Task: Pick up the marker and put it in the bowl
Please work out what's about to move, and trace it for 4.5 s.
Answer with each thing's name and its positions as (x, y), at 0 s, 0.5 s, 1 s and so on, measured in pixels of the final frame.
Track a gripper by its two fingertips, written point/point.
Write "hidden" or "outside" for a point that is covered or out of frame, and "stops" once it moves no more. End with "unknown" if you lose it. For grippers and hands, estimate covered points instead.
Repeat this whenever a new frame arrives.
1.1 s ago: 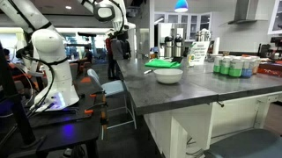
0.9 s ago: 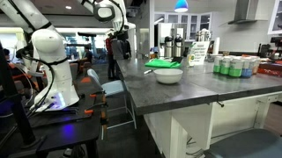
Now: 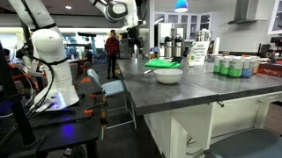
white marker with black cap: (148, 72) (148, 72) (148, 72) (148, 72) (148, 72) (155, 65) (161, 60) (164, 63) (165, 68) hidden
gripper: (141, 54)/(134, 53) (150, 61)/(141, 60) (151, 67)/(142, 66) (149, 72)/(141, 71) (147, 73)/(144, 72) (151, 71)/(149, 70) (160, 60)/(158, 60) (162, 63)/(159, 64) (163, 71)/(161, 71) (168, 62)/(161, 64)

